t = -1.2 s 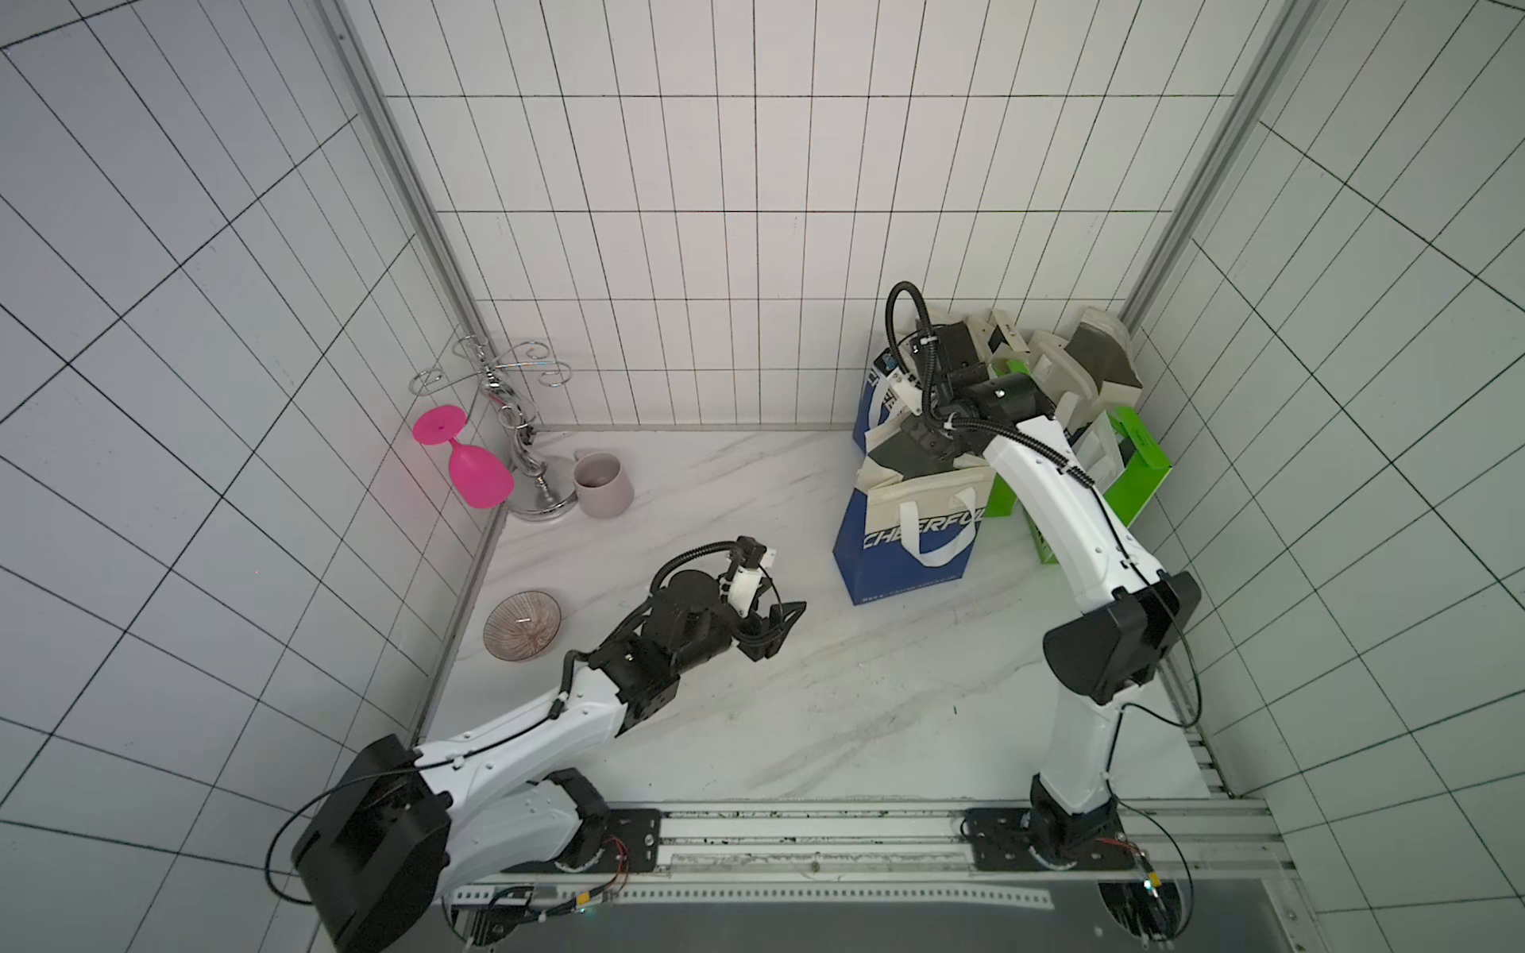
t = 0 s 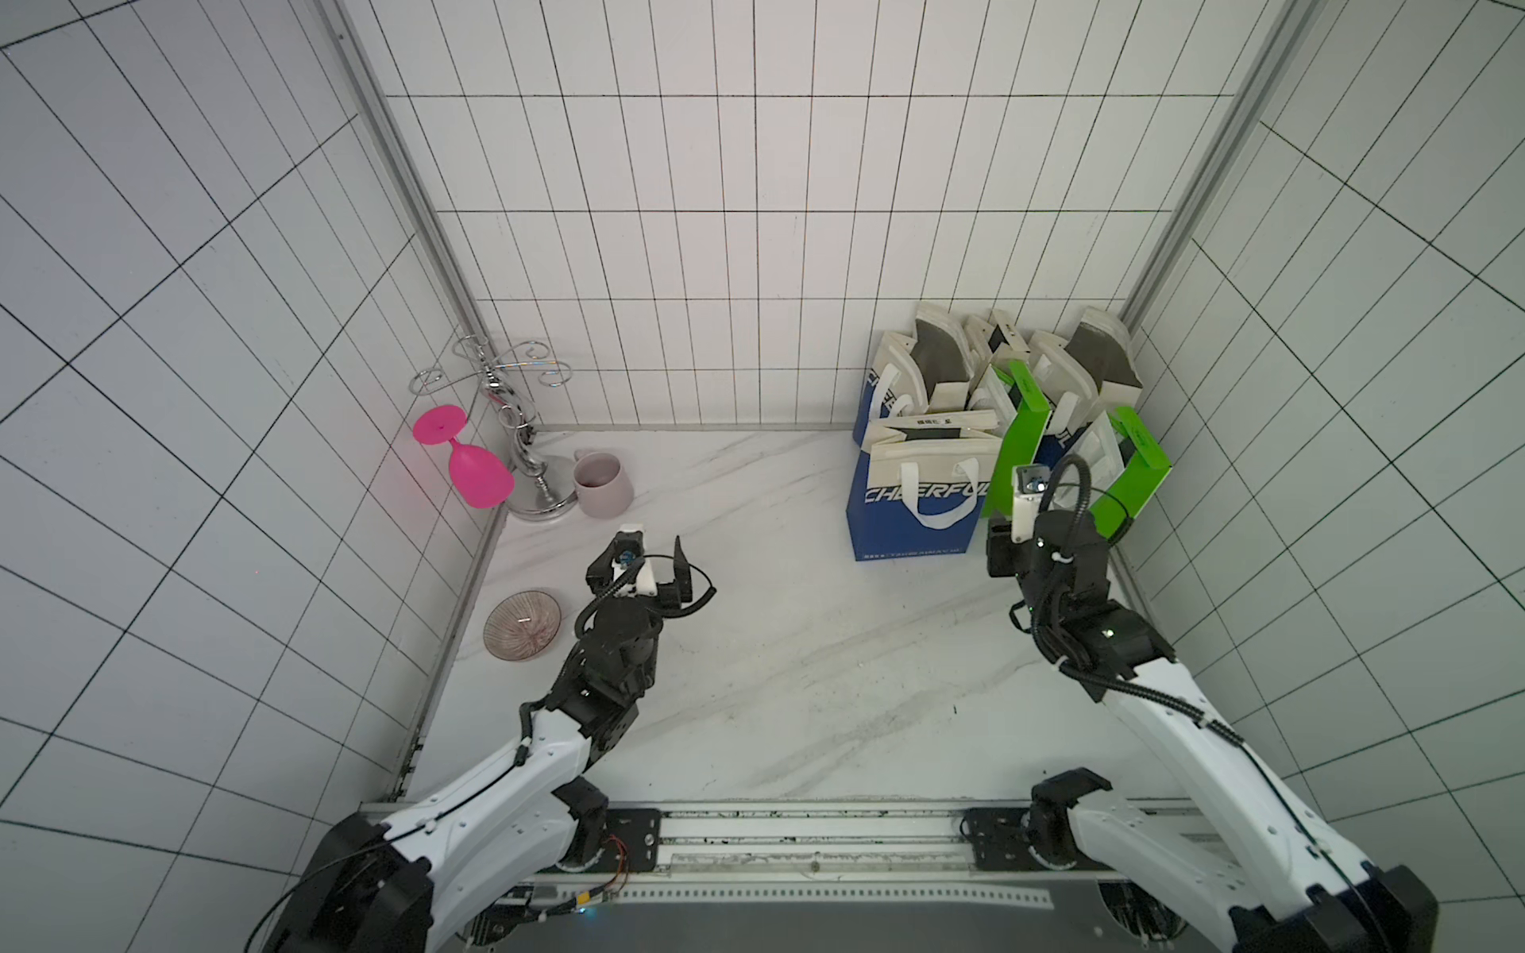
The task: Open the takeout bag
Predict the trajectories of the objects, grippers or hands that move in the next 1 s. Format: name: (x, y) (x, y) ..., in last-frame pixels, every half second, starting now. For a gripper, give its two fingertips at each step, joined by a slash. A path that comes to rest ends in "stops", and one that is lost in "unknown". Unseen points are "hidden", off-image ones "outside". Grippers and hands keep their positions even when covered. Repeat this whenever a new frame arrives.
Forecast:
robot's right gripper: (996, 513)/(1031, 511) (1007, 575)/(1040, 579) (1003, 569)/(1035, 574)

